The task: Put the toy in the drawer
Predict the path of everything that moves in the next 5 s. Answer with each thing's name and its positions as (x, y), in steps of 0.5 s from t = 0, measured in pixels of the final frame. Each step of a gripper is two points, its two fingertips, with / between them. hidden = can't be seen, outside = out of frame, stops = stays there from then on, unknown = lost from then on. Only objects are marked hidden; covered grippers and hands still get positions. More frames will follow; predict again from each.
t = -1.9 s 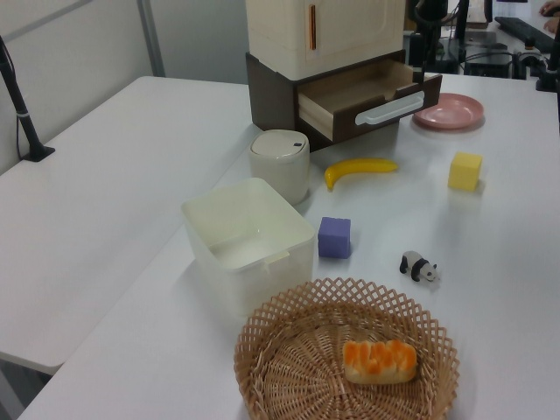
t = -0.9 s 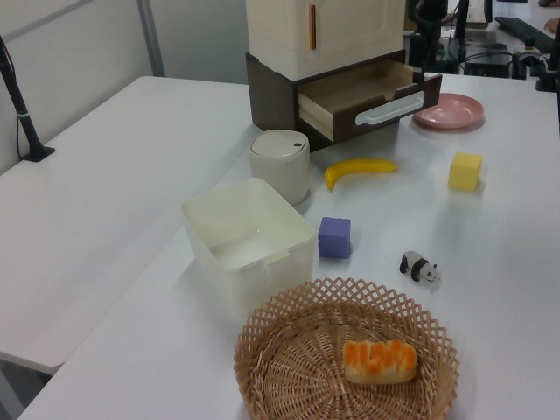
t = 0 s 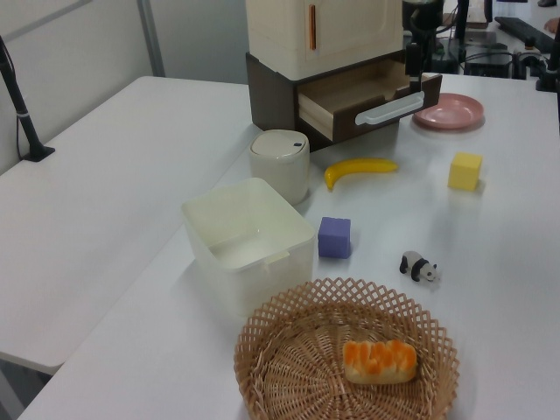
gripper: (425, 74)/(415, 92) (424, 76)/(415, 94) (424, 76)/(415, 94) (426, 78)/(417, 97) (426, 81)/(416, 99) (429, 82)/(418, 101) (430, 84)/(420, 103) (435, 92)/(422, 112) (446, 130)/(427, 154) (435, 184)/(412, 210) (431, 235)/(407, 263)

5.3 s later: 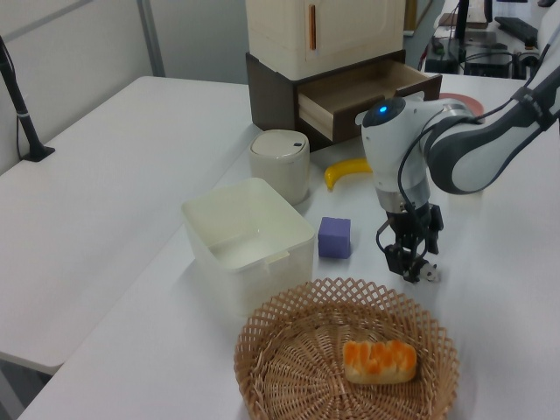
panda toy: (419, 267) (420, 260) (428, 212) (426, 136) (410, 86) (390, 72) (373, 81) (367, 90) (365, 97) stops
gripper: (434, 254)/(411, 280) (429, 268)/(418, 281) (434, 224)/(424, 236) (432, 139)/(422, 148) (419, 82)/(408, 88) (390, 83)/(379, 87) (378, 85)/(367, 89) (374, 97)/(363, 101) (377, 98)/(357, 105) (380, 72)/(354, 81) (406, 73)/(385, 90)

